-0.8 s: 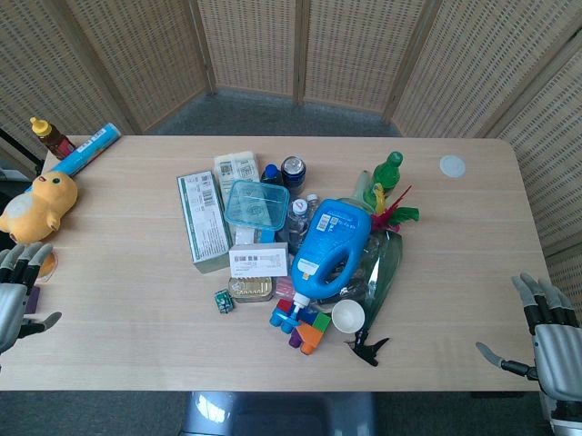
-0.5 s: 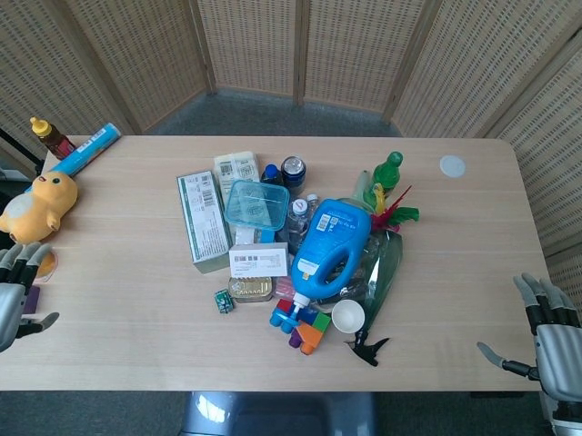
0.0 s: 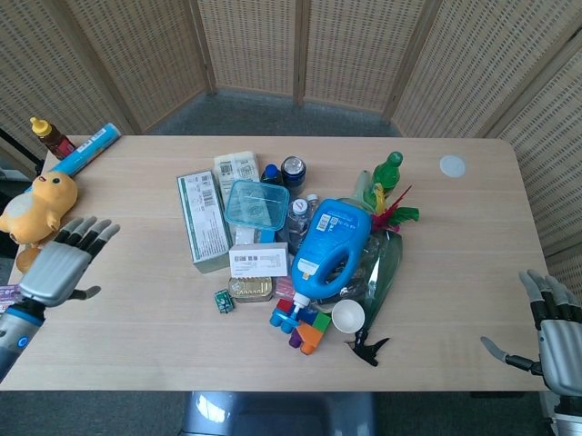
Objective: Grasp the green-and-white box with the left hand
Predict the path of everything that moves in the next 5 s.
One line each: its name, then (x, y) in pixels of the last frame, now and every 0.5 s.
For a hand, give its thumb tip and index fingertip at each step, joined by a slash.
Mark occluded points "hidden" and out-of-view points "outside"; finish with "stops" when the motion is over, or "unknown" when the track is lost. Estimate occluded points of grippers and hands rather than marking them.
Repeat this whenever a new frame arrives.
green-and-white box: (205, 222) (205, 222) (205, 222) (210, 217) (204, 225) (192, 234) (182, 242) stops
left robot hand: (99, 289)/(119, 226) (152, 262)/(180, 211) (180, 246)/(213, 200) (196, 238)/(226, 197) (189, 251)/(226, 213) (177, 253)/(212, 221) (166, 260)/(210, 231) (166, 266)/(213, 242) (160, 267)/(207, 244) (163, 271)/(210, 251) (166, 274)/(211, 254)
right robot hand: (481, 338)/(520, 272) (488, 333)/(529, 269) (494, 330)/(537, 269) (500, 328)/(545, 268) (506, 328)/(553, 268) stops

